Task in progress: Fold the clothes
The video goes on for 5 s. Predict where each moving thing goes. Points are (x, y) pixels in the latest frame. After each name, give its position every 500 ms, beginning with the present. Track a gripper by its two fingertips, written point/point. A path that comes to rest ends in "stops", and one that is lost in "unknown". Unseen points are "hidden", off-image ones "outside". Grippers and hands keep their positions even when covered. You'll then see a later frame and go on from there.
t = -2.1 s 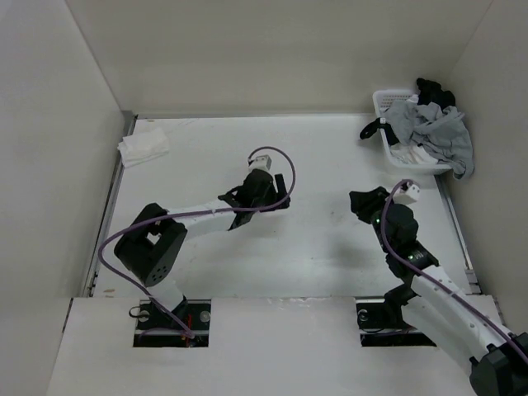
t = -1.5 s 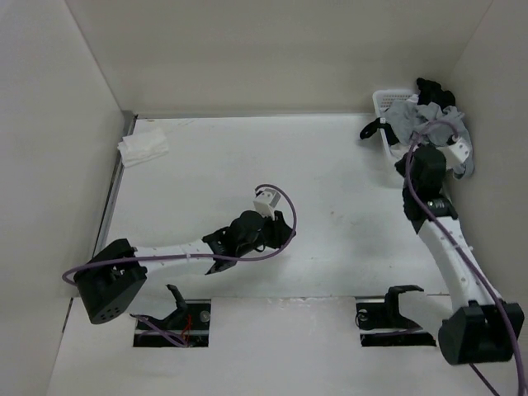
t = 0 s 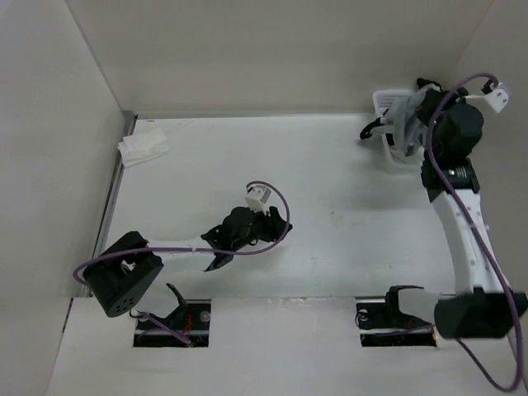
grey tank top: (410, 122) (369, 152) (327, 183) (295, 206) (295, 206) (295, 204) (297, 196) (297, 193) (293, 193) (285, 193) (277, 194)
robot's left gripper: (280, 221)/(291, 225) (236, 200)/(246, 198) (221, 210)/(231, 206) (272, 230)/(282, 232) (292, 236)/(306, 241) (300, 231)/(303, 231) (284, 87)/(303, 83) (265, 184)/(276, 184) (260, 215)/(266, 214) (236, 211)/(238, 211) (209, 217)/(216, 214)
robot's right gripper: (433, 90)/(433, 90) (368, 91)/(368, 91) (298, 158)/(304, 161) (326, 214)/(326, 214) (332, 232)/(337, 236) (332, 234)/(339, 238) (330, 235)/(338, 238) (326, 238)/(327, 238) (314, 254)/(321, 255) (307, 270)/(317, 269) (309, 276)/(321, 273)

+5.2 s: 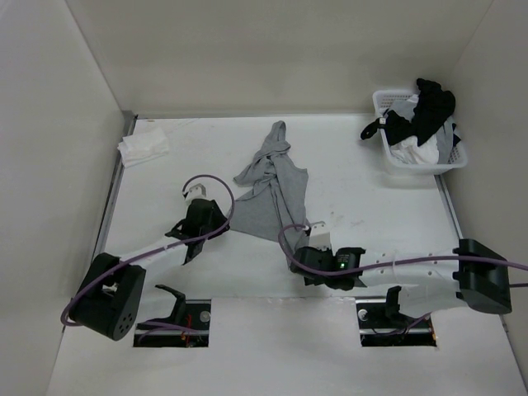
grey tank top: (274, 194) (271, 197) (267, 199) (266, 200) (266, 200) (266, 200) (266, 200) (260, 199) (247, 196) (255, 205) (261, 198)
robot's left gripper: (218, 224)/(227, 220) (222, 222)/(226, 220) (211, 211)/(213, 210) (211, 212)/(213, 211) (211, 212)/(213, 211) (212, 213)/(214, 212) (212, 213)/(214, 212) (211, 209)/(213, 208) (171, 133)/(173, 132) (111, 107)/(113, 106) (179, 116)/(180, 114)
robot's right gripper: (307, 273)/(318, 270) (305, 271)/(316, 268) (308, 273)/(315, 271) (293, 288)/(299, 283) (285, 292)/(289, 287) (285, 288)/(289, 284) (284, 286)/(286, 284) (287, 279)/(287, 279) (344, 162)/(344, 162) (387, 120)/(387, 120) (335, 76)/(335, 76)

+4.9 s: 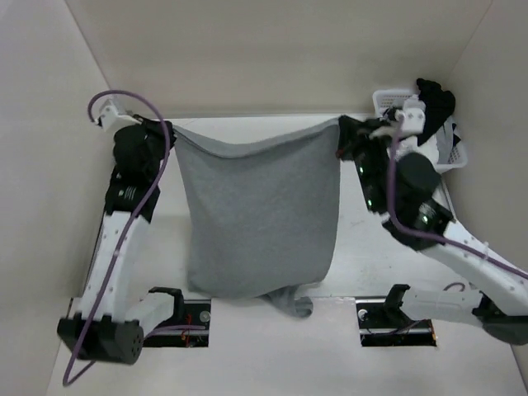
grey tank top: (260, 215) (265, 142) (268, 100) (262, 196) (266, 199) (275, 166) stops
robot's left gripper: (168, 123)/(169, 121) (162, 52)/(164, 50) (152, 83)/(153, 81) (177, 222)/(179, 221) (189, 207)/(191, 205) (209, 104)/(215, 98) (199, 176)/(206, 168) (205, 189)/(210, 182) (208, 191)/(210, 187) stops
robot's right gripper: (342, 113)/(342, 113) (339, 21)/(339, 21) (366, 92)/(366, 92) (318, 261)/(318, 261) (332, 225)/(332, 225) (344, 107)/(348, 110) (325, 178)/(325, 178) (327, 205)/(330, 207) (328, 205)/(335, 209) (327, 206)/(331, 209) (329, 207)/(329, 207)

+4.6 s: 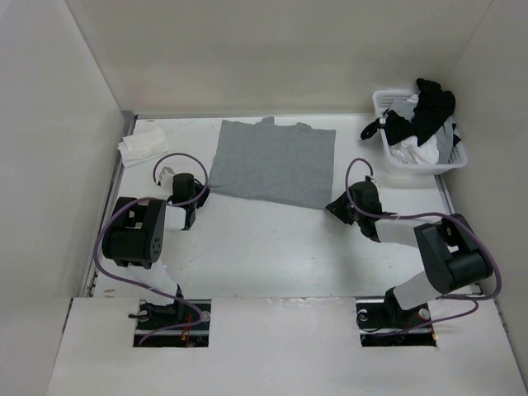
grey tank top: (275, 163) (275, 163) (272, 173) (267, 190) (262, 207) (263, 206) (265, 207) (265, 213) (265, 215) (286, 213) (287, 212)
robot's left gripper: (206, 189)/(208, 187) (207, 188)/(208, 186) (187, 162)/(188, 160) (145, 147)/(146, 146) (193, 164)/(195, 162) (193, 157)/(195, 156) (187, 192)/(189, 190) (186, 229)/(190, 224) (188, 221)/(192, 216) (214, 209)/(219, 205) (220, 202)/(225, 199)
robot's right gripper: (327, 207)/(330, 209) (329, 206)/(329, 206) (341, 178)/(341, 178) (386, 160)/(386, 160) (329, 163)/(329, 163) (335, 153)/(335, 153) (337, 208)/(337, 208) (344, 221)/(348, 224) (327, 210)/(330, 213) (349, 196)/(349, 196) (311, 187)/(311, 187)

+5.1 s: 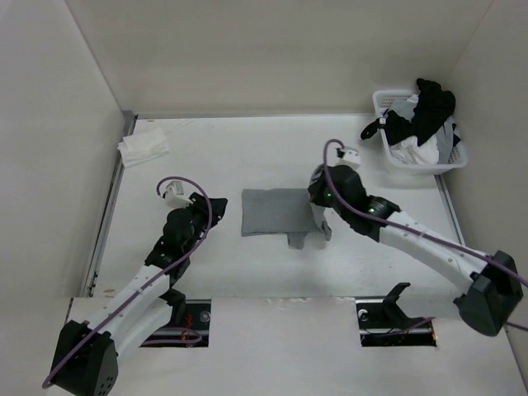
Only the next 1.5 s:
grey tank top: (286, 212) (275, 213) stops
robot's left gripper: (220, 202)/(225, 199) (206, 210)/(211, 205) (210, 219)/(216, 215) (199, 218)/(209, 211)
robot's right gripper: (310, 187)/(310, 187) (242, 202)/(248, 202) (282, 202)/(282, 202) (344, 193)/(353, 198)

